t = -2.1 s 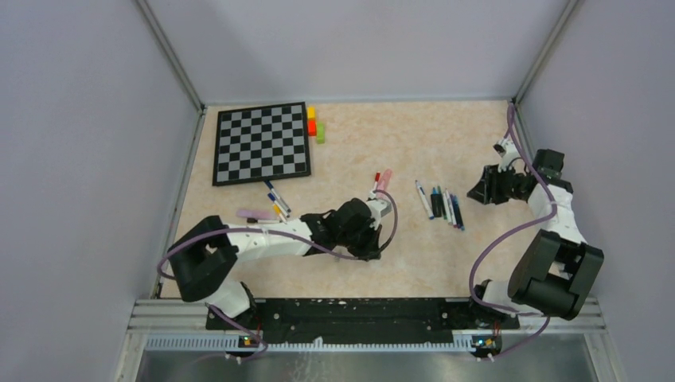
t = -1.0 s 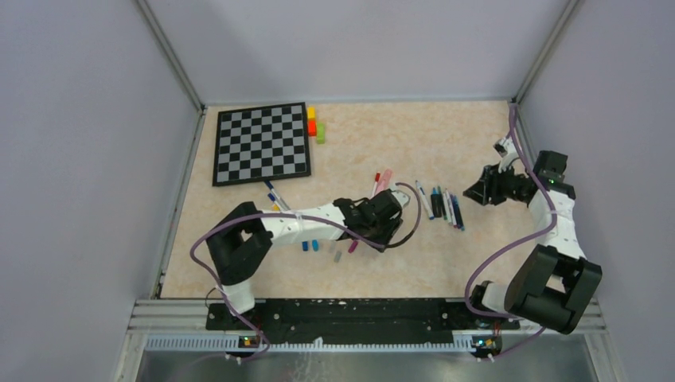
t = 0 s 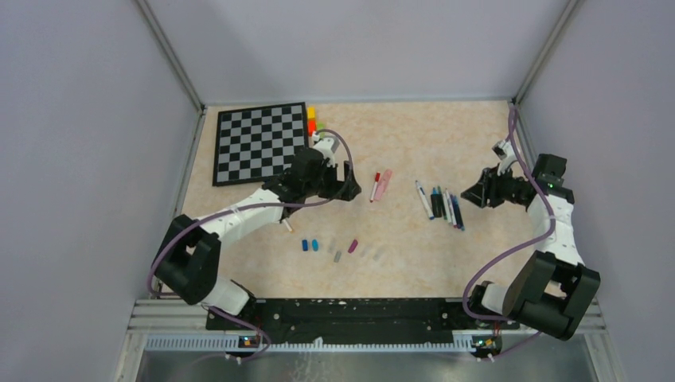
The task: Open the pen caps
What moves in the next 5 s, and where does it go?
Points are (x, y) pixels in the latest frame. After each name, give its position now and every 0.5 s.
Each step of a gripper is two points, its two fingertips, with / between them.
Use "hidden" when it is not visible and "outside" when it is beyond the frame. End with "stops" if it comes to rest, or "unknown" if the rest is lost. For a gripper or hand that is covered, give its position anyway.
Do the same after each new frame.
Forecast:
white marker body with red tip: (373, 190) (373, 190) (373, 190) (373, 190) (372, 189) (372, 189) (369, 189) (366, 188) (356, 189) (371, 195) (399, 199)
red pen cap: (378, 177) (378, 177) (378, 177) (378, 177) hidden hidden hidden hidden hidden (383, 178) (401, 180)
robot's left gripper: (335, 186)/(359, 189) (354, 178)/(365, 178) (362, 184)/(372, 185) (367, 186)/(375, 187) (368, 186)/(375, 187) (369, 187)/(376, 189) (369, 188)/(373, 189) (364, 186)/(365, 186) (354, 192)/(354, 192) (374, 187)/(374, 187) (403, 195)/(403, 195)
robot's right gripper: (462, 194)/(469, 190) (462, 194)/(469, 190) (462, 194)/(469, 191) (462, 194)/(469, 191) (462, 194)/(469, 191) (462, 194)/(469, 191) (462, 194)/(469, 191) (462, 194)/(469, 191) (458, 196)/(465, 191) (445, 201)/(450, 194) (424, 211)/(424, 202)

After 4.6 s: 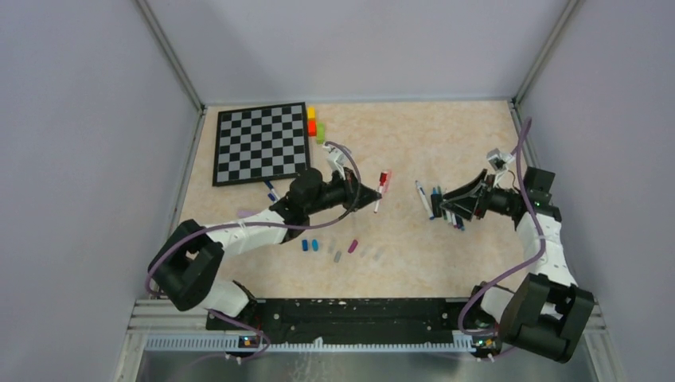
white marker body with red tip: (379, 196) (406, 199) (411, 202) (415, 205) (413, 216) (412, 227) (412, 229) (413, 226) (414, 220) (415, 216) (414, 209)
red pen cap: (383, 178) (408, 180) (413, 183) (417, 186) (418, 199) (420, 211) (420, 213) (421, 209) (420, 202) (419, 198) (417, 191)
robot's left gripper: (381, 195)/(381, 195) (408, 197)/(408, 197) (414, 199)/(414, 199) (416, 203)/(416, 203) (415, 218)/(415, 218) (414, 226)/(414, 226) (415, 227)/(415, 227) (416, 226)/(416, 226) (416, 218)/(416, 218) (416, 215)/(416, 215) (416, 199)/(416, 199)
robot's right gripper: (440, 203)/(442, 196) (422, 213)/(421, 204) (420, 213)/(419, 204) (420, 212)/(419, 202) (425, 208)/(425, 199) (424, 207)/(425, 199) (419, 208)/(419, 203) (419, 211)/(417, 204) stops

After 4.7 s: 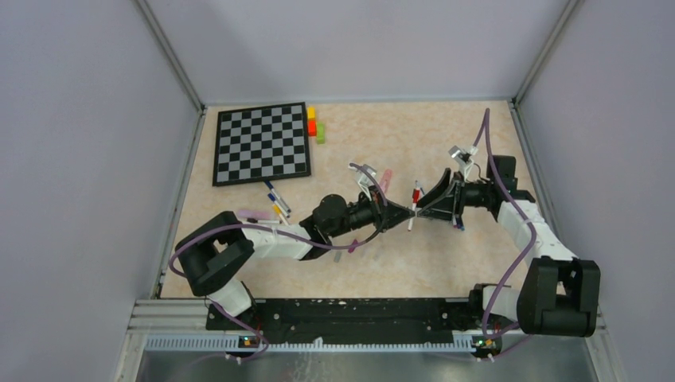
white marker body with red tip: (412, 213) (415, 206) (418, 199) (419, 199) (419, 200) (419, 198) (420, 195) (415, 190) (411, 184) (410, 176) (408, 174)
red pen cap: (416, 195) (418, 188) (420, 180) (420, 181) (420, 182) (421, 180) (423, 177) (417, 173) (411, 168) (412, 159) (408, 156)
robot's left gripper: (414, 212)/(414, 212) (419, 195)/(419, 195) (421, 197)/(421, 197) (416, 193)/(423, 198) (404, 173)/(413, 183) (426, 179)/(430, 183) (429, 168)/(429, 168) (419, 157)/(419, 157) (413, 158)/(413, 158) (415, 147)/(415, 147) (412, 142)/(412, 142)
robot's right gripper: (417, 212)/(414, 205) (414, 213)/(412, 206) (413, 208)/(412, 206) (413, 207)/(412, 207) (412, 210)/(412, 209) (412, 210)/(412, 209) (411, 203)/(411, 202) (407, 194)/(407, 193) (406, 195)/(406, 194) (405, 187)/(405, 187) (404, 184)/(404, 183)

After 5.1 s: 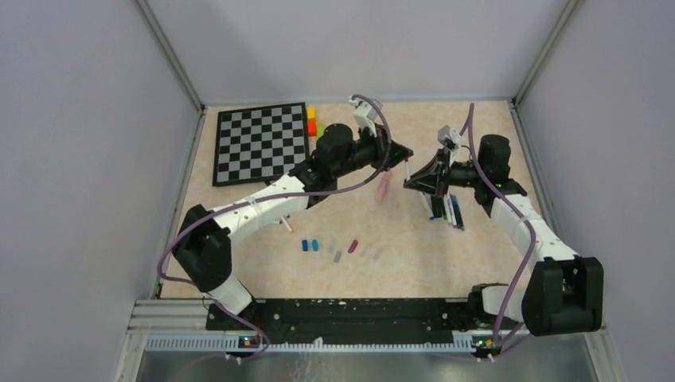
white marker body with red tip: (407, 174) (398, 163) (399, 170) (409, 186) (411, 191) (409, 188) (411, 206) (419, 211) (446, 209) (473, 207) (473, 207)
red pen cap: (407, 156) (391, 148) (389, 157) (400, 172) (402, 177) (400, 175) (343, 108) (341, 165) (362, 223) (381, 259) (386, 258)
robot's left gripper: (408, 145)/(408, 145) (362, 106)/(362, 106) (390, 151)/(390, 151) (405, 168)/(405, 168) (403, 169)/(403, 169) (399, 163)/(399, 163) (310, 66)/(310, 66) (346, 166)/(346, 166) (370, 245)/(370, 245) (387, 259)/(387, 259) (393, 262)/(394, 263)
robot's right gripper: (404, 185)/(404, 184) (405, 220)/(404, 208) (413, 207)/(412, 188) (405, 197)/(405, 184) (402, 190)/(402, 189) (401, 186)/(401, 186) (400, 219)/(400, 219) (417, 204)/(417, 203) (456, 198)/(457, 198) (467, 204)/(468, 204) (467, 204)/(468, 204)

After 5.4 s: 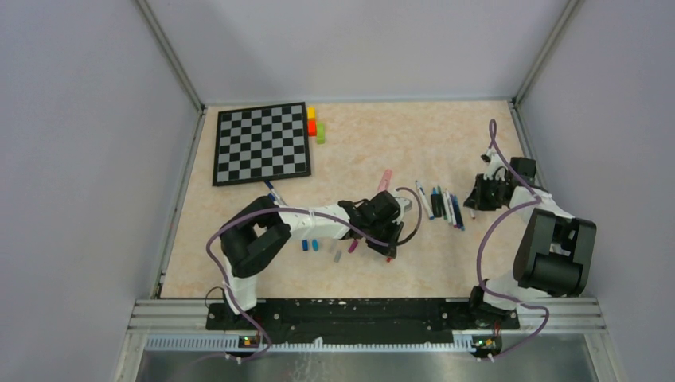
pink highlighter: (383, 185) (383, 185) (383, 185) (383, 185) (383, 184) (386, 184) (391, 191) (397, 195) (403, 199) stops
robot's left gripper: (391, 254)/(395, 256) (388, 252)/(393, 255) (384, 218)/(396, 226) (351, 185)/(373, 191) (365, 180)/(385, 187) (375, 183)/(388, 188) (386, 190)/(391, 192) (399, 200)/(409, 201) (359, 179)/(376, 182) (293, 203)/(318, 201) (276, 221)/(302, 214)
robot's right gripper: (467, 204)/(467, 204) (465, 204)/(467, 204) (463, 205)/(467, 205) (463, 200)/(470, 199) (460, 196)/(468, 195) (459, 196)/(466, 194) (459, 195)/(466, 194) (459, 195)/(466, 194) (460, 194)/(467, 192) (455, 192)/(462, 190) (455, 192)/(461, 189)

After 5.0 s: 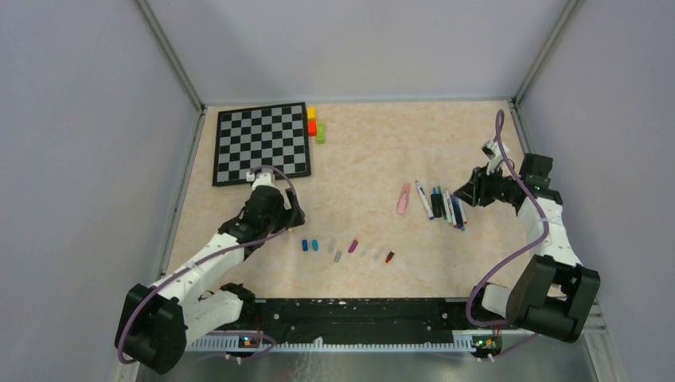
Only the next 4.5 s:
white marker with yellow cap: (283, 218) (283, 218) (283, 218) (287, 214) (300, 204) (318, 195) (366, 194) (405, 192) (419, 190) (423, 193)
robot's left gripper: (276, 221)/(302, 214) (284, 225)/(295, 221) (288, 224)/(294, 222) (288, 221)/(288, 220) (283, 215)/(283, 215) (319, 203)/(319, 203) (382, 198)/(382, 198) (407, 200)/(407, 200) (420, 198)/(420, 198) (423, 203)/(423, 203)
robot's right gripper: (455, 192)/(461, 189) (454, 192)/(461, 189) (454, 192)/(461, 189) (454, 192)/(461, 189) (454, 192)/(461, 189) (445, 196)/(450, 192) (420, 203)/(425, 197) (418, 193)/(421, 188) (412, 194)/(413, 191) (413, 190)/(414, 189)

